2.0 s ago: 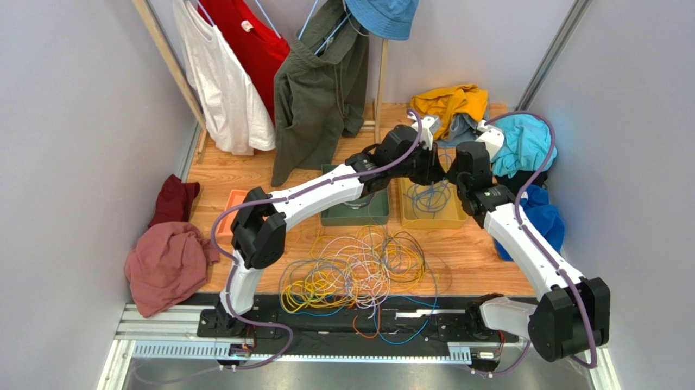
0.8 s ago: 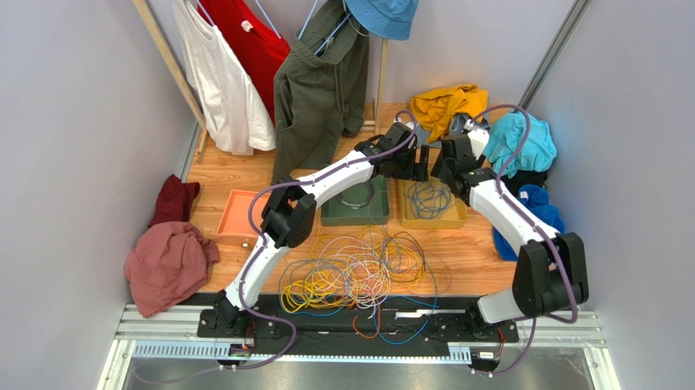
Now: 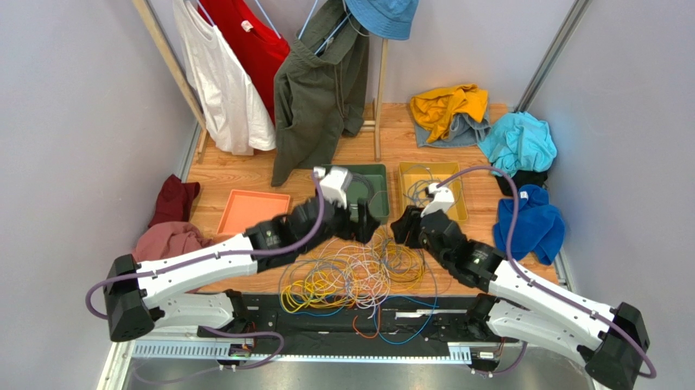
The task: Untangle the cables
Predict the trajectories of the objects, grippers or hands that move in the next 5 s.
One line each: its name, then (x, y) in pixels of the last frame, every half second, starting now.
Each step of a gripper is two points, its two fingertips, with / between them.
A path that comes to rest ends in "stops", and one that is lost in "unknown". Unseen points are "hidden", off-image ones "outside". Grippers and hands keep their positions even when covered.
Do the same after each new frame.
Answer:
red cable: (364, 309) (364, 309) (366, 296) (372, 263) (376, 240) (374, 238) (367, 247) (359, 262) (362, 253) (377, 238) (379, 240)
robot's left gripper: (351, 211)/(378, 220) (311, 251)/(331, 257) (309, 259)/(330, 264) (302, 250)/(322, 257) (307, 224)/(326, 241) (314, 218)/(331, 242) (313, 215)/(329, 246) (344, 223)/(361, 254) (359, 240)/(363, 250) (312, 228)/(335, 243) (346, 242)/(363, 267)
robot's right gripper: (393, 224)/(407, 225) (378, 264)/(390, 260) (370, 299)/(381, 292) (371, 265)/(371, 265) (404, 206)/(404, 206) (390, 210)/(390, 210) (379, 232)/(379, 232) (371, 239)/(371, 239) (374, 238)/(374, 238) (405, 216)/(405, 216) (385, 225)/(385, 225)

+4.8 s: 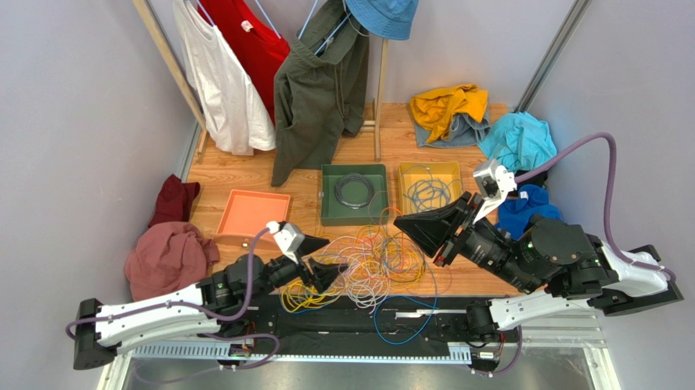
red cable: (382, 238) (371, 242) (400, 233) (339, 266) (314, 270) (301, 242) (304, 243) (304, 244) (370, 216) (394, 196) (375, 215)
robot's left gripper: (330, 241)/(347, 264) (367, 248)/(376, 262) (343, 259)/(343, 259) (318, 269)/(318, 269) (317, 263)/(317, 263) (320, 235)/(320, 235) (322, 238)/(322, 238) (321, 240)/(321, 240) (303, 248)/(327, 258) (296, 256)/(320, 264) (320, 232)/(332, 258)
robot's right gripper: (395, 220)/(395, 220) (380, 228)/(380, 228) (414, 195)/(414, 195) (463, 148)/(463, 148) (404, 199)/(415, 191) (360, 251)/(377, 238) (329, 261)/(349, 242) (324, 252)/(324, 252) (368, 202)/(368, 202) (424, 149)/(424, 149) (369, 195)/(369, 195)

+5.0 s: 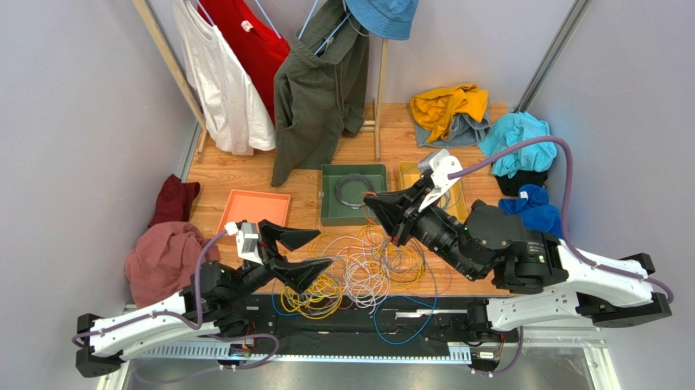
red cable: (372, 218) (333, 239) (319, 249) (282, 208) (250, 189) (255, 210) (254, 216) stops
robot's left gripper: (320, 232)/(332, 258) (338, 233)/(347, 268) (339, 241)/(341, 247) (315, 217)/(315, 217) (263, 186)/(263, 186) (258, 181)/(258, 181) (267, 205)/(267, 205) (263, 219)/(263, 219) (247, 205)/(271, 188) (303, 246)/(331, 248) (314, 272)/(340, 279)
robot's right gripper: (367, 196)/(367, 196) (332, 210)/(332, 210) (315, 226)/(315, 226) (348, 230)/(372, 212) (378, 237)/(400, 223) (389, 240)/(411, 227) (380, 246)/(401, 233) (379, 248)/(400, 235) (371, 251)/(393, 237) (378, 258)/(398, 247) (374, 268)/(395, 258)

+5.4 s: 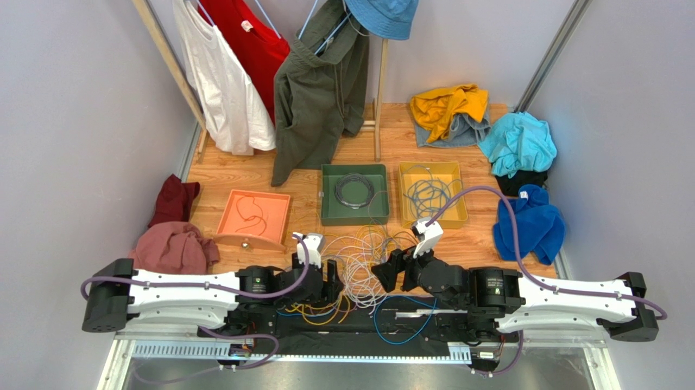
pink cable: (358, 273) (358, 273) (355, 272) (351, 270) (350, 269) (350, 269) (363, 244) (373, 219) (397, 198) (436, 172) (387, 182)
robot's left gripper: (321, 279)/(343, 284) (332, 283)/(332, 283) (313, 229)/(313, 229) (309, 186)/(309, 186) (319, 163)/(319, 163) (324, 163)/(324, 163) (306, 183)/(306, 183) (289, 218)/(317, 231) (266, 217)/(295, 222) (284, 229)/(310, 237) (350, 231)/(370, 260)
robot's right gripper: (373, 268)/(395, 259) (373, 269)/(395, 260) (377, 267)/(397, 258) (372, 270)/(389, 258) (337, 288)/(354, 269) (322, 271)/(341, 256) (347, 246)/(347, 246) (359, 203)/(359, 203) (386, 146)/(386, 146) (415, 121)/(415, 121) (381, 140)/(381, 140)

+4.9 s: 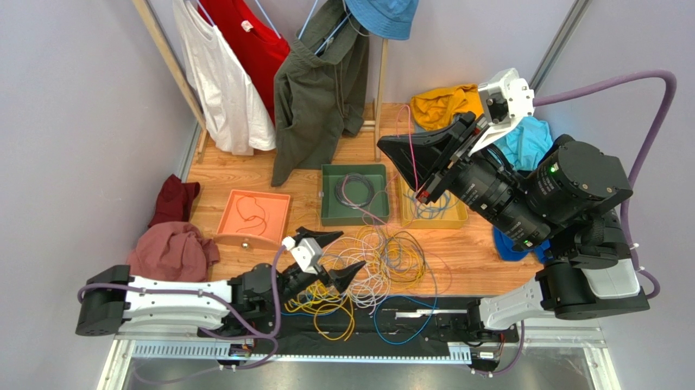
pink cable: (389, 182) (381, 186) (355, 185) (299, 183) (274, 192) (260, 205) (258, 210) stops
robot's left gripper: (343, 232)/(365, 259) (367, 228)/(375, 239) (296, 192)/(296, 192) (229, 166)/(229, 166) (249, 187)/(249, 187) (256, 180)/(256, 180) (251, 189)/(251, 189) (251, 201)/(251, 201) (239, 210)/(252, 203) (226, 205)/(243, 196) (234, 201)/(247, 194)
robot's right gripper: (383, 138)/(383, 138) (370, 154)/(370, 154) (394, 162)/(394, 162) (327, 186)/(327, 186) (282, 200)/(282, 200) (269, 190)/(269, 190) (266, 186)/(266, 186) (263, 201)/(263, 201) (261, 203)/(274, 198) (279, 213)/(294, 206) (273, 216)/(286, 209)

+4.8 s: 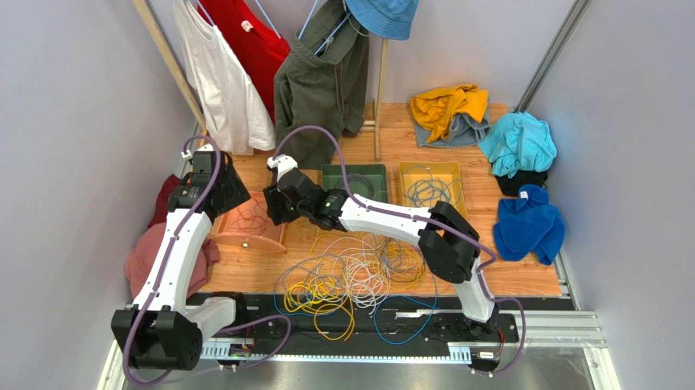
thin pale pink cable: hidden (372, 222) (372, 222) (372, 222) (372, 222) (372, 218) (372, 206) (367, 200) (367, 213) (375, 239) (389, 249)
robot's left gripper: (229, 205)/(244, 196) (283, 214)/(303, 212) (322, 260)/(345, 268) (315, 251)/(337, 255) (311, 255)/(333, 258) (309, 255)/(332, 258) (306, 238)/(328, 244) (339, 220)/(358, 240) (369, 219)/(388, 241) (388, 212)/(399, 223) (365, 208)/(365, 208)
robot's right gripper: (270, 212)/(284, 205) (325, 240)/(340, 232) (381, 259)/(396, 255) (388, 230)/(401, 230) (365, 199)/(379, 199) (363, 198)/(363, 198) (366, 170)/(366, 170) (351, 181)/(351, 181) (349, 187)/(349, 187) (357, 206)/(357, 206) (406, 208)/(406, 208)

